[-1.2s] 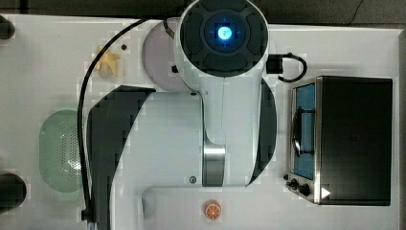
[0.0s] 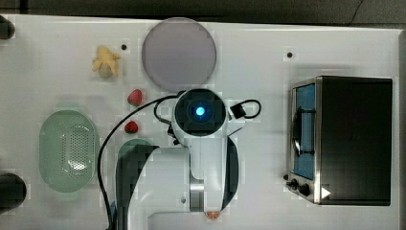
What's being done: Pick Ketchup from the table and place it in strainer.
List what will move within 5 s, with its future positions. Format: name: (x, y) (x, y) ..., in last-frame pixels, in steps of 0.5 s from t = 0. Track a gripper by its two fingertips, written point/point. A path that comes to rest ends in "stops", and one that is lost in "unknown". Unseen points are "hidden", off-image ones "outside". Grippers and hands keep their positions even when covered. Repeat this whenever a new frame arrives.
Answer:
red ketchup bottle: hidden hidden (195, 128) (197, 125) (198, 125) (197, 123) (173, 120) (121, 127) (83, 137) (77, 145) (71, 148)
gripper: (216, 147)/(184, 136) (212, 134)/(182, 136) (208, 144)/(181, 148) (211, 141)/(185, 143) (208, 140)/(190, 142) (212, 144)/(192, 147) (195, 135)/(168, 139) (125, 154)/(100, 157) (89, 159)/(65, 159) (86, 167)/(60, 165) (85, 163)/(54, 159)

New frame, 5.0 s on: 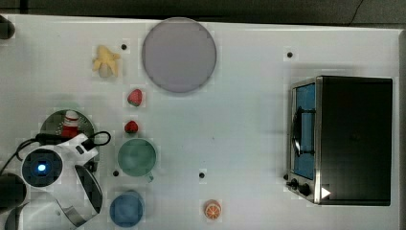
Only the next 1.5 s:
gripper: (86, 164)/(55, 161) (87, 128)/(51, 118) (186, 108)/(155, 81) (296, 124)/(270, 87)

